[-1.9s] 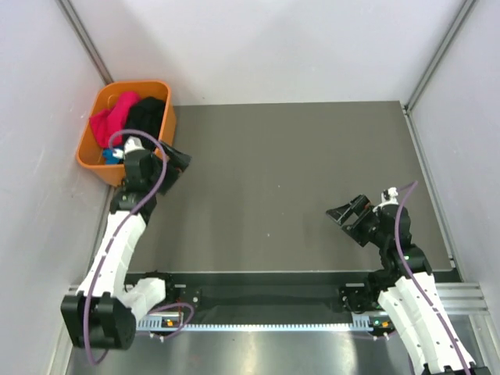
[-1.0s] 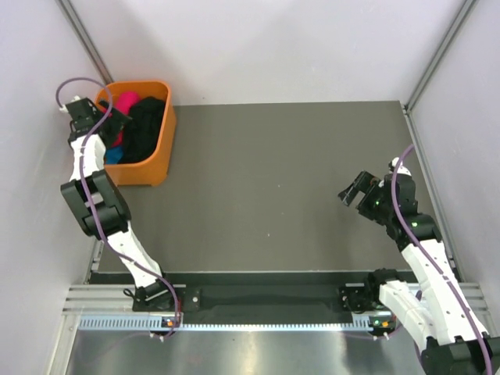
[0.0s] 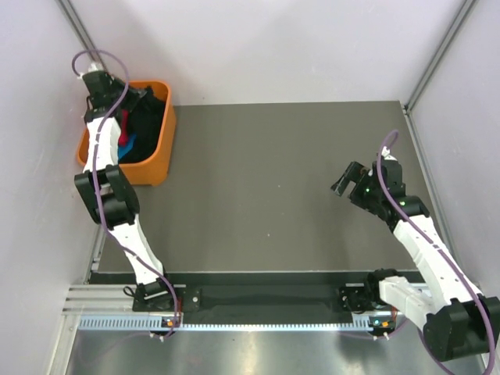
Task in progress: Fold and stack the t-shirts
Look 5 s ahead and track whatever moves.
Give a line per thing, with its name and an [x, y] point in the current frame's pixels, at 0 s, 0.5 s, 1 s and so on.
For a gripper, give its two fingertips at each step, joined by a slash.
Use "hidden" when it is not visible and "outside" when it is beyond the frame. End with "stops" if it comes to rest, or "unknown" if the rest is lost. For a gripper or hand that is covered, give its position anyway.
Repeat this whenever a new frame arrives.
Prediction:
black t-shirt: [143, 125] [140, 86] [190, 105] [239, 181] [243, 219] [247, 220] [248, 222] [255, 231] stops
robot's left gripper: [143, 92]/[143, 92] outside [200, 14]/[200, 14] [292, 179]/[292, 179] [221, 202]/[248, 203] [179, 199]/[202, 191] [176, 199]/[199, 191] [188, 211]/[210, 199] [196, 202]/[218, 195] [197, 192]/[219, 185] [190, 189]/[214, 181]
robot's right gripper: [332, 187]/[355, 199] [332, 184]/[355, 194] [322, 193]/[343, 201] [318, 195]/[340, 201] [296, 189]/[318, 193] [241, 175]/[260, 173] [260, 192]/[260, 192] [292, 229]/[313, 225] [285, 203]/[300, 203] [275, 192]/[292, 191] [279, 198]/[289, 198]

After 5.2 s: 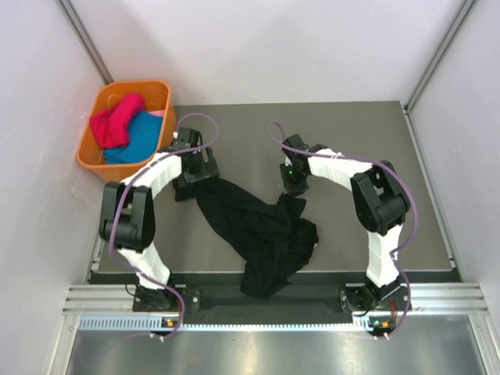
black t-shirt: [256, 231] [263, 212] [273, 180] [286, 142] [326, 152] [307, 174] [300, 186] stops
robot's left gripper: [195, 185]/[217, 177] [210, 168]/[210, 168] [204, 119]/[204, 119] [181, 93]/[181, 93] [189, 109]/[189, 109] [185, 157]/[210, 149] [196, 165]/[210, 162] [223, 182]/[236, 179] [240, 171]/[250, 166] [248, 165]/[248, 165] [229, 91]/[243, 85]
robot's right gripper: [284, 198]/[288, 198] [303, 179]/[303, 179] [350, 106]/[350, 106] [427, 75]/[427, 75] [479, 48]/[479, 48] [359, 43]/[359, 43] [340, 108]/[357, 112] [318, 211]/[338, 216] [321, 212]/[339, 218] [320, 212]/[337, 219] [317, 209]/[335, 216]

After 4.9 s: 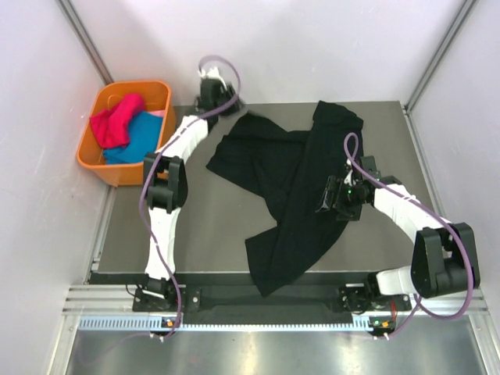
black t-shirt: [298, 185] [298, 186] [298, 186] [298, 186] [298, 186] [297, 186] [296, 187] [292, 190] stops
robot's left gripper: [237, 106]/[244, 103] [220, 130]/[235, 125] [219, 133]/[234, 132] [225, 141]/[235, 141] [229, 144]/[232, 144] [226, 144]/[226, 144] [195, 170]/[195, 170] [171, 213]/[191, 204] [201, 181]/[223, 178] [222, 179]/[243, 183] [236, 177]/[236, 177]
robot's right gripper: [317, 210]/[335, 218] [316, 210]/[334, 217] [317, 216]/[335, 223] [318, 218]/[336, 225] [319, 220]/[336, 227] [329, 221]/[339, 226] [331, 216]/[341, 222] [340, 195]/[359, 204] [344, 197]/[364, 204] [333, 183]/[353, 187] [341, 183]/[342, 184]

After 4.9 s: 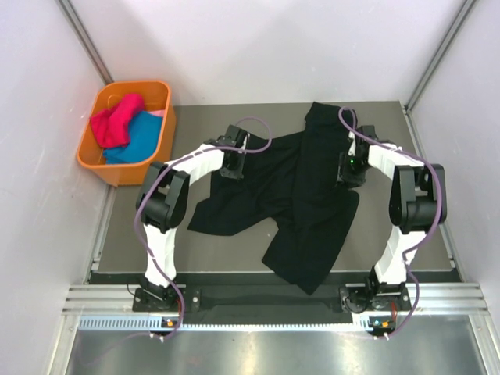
black t-shirt: [289, 193] [290, 177] [291, 171] stops
robot's left gripper: [236, 178]/[237, 179] [223, 156]/[223, 156] [208, 155]/[219, 155] [183, 193]/[190, 191] [175, 208]/[184, 200] [178, 210]/[185, 202] [180, 206]/[185, 200] [183, 203]/[183, 203] [180, 200]/[180, 200] [181, 199]/[181, 199] [180, 191]/[180, 191]
robot's right gripper: [336, 186]/[343, 187] [349, 149]/[349, 149] [341, 134]/[361, 139] [343, 180]/[369, 189] [338, 202]/[362, 211] [337, 209]/[360, 218] [336, 212]/[359, 222] [342, 225]/[363, 239] [345, 241]/[356, 249] [346, 241]/[353, 247] [348, 240]/[348, 240]

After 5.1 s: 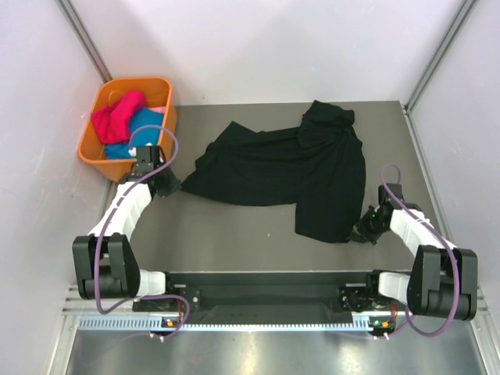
black t-shirt: [291, 168] [295, 153] [305, 127] [305, 122] [296, 184] [293, 155] [316, 103] [272, 150] [290, 197] [293, 211] [294, 214]
robot's left gripper: [179, 187]/[179, 187] [176, 152]/[176, 152] [161, 100]/[161, 100] [101, 25]/[101, 25] [82, 32]/[82, 32] [159, 38]/[159, 38] [104, 24]/[104, 24] outside [130, 35]/[130, 35] [210, 100]/[210, 100] [219, 111]/[219, 111]
robot's right gripper: [349, 238]/[349, 238] [372, 153]/[372, 153] [441, 65]/[441, 65] outside outside [491, 12]/[491, 12] outside outside outside [414, 115]/[414, 115] [400, 122]/[400, 122]

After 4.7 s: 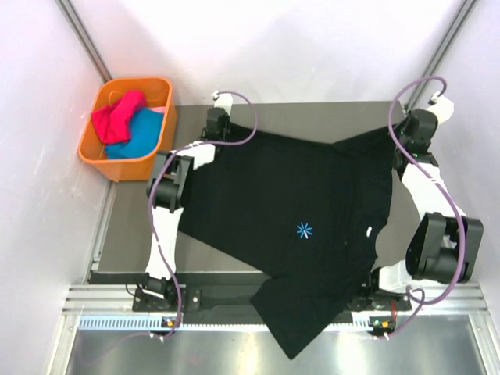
black t-shirt: [294, 215] [293, 215] [291, 220] [289, 224] [289, 227] stops
robot's left gripper: [219, 118]/[219, 118] [217, 114]/[217, 114] [218, 123]/[218, 123] [217, 134]/[217, 134] [209, 139]/[209, 139] [208, 140]/[208, 140] [204, 147]/[204, 147] [201, 149]/[201, 149] [202, 151]/[202, 151] [202, 151]/[202, 151] [202, 156]/[202, 156]
robot's right gripper: [402, 124]/[402, 124] [397, 128]/[397, 128] [393, 154]/[393, 154] [386, 189]/[386, 189] [383, 200]/[383, 200] [377, 216]/[377, 216] [372, 223]/[372, 223] [372, 225]/[372, 225] [368, 234]/[368, 234] [362, 245]/[362, 245] [361, 246]/[361, 246]

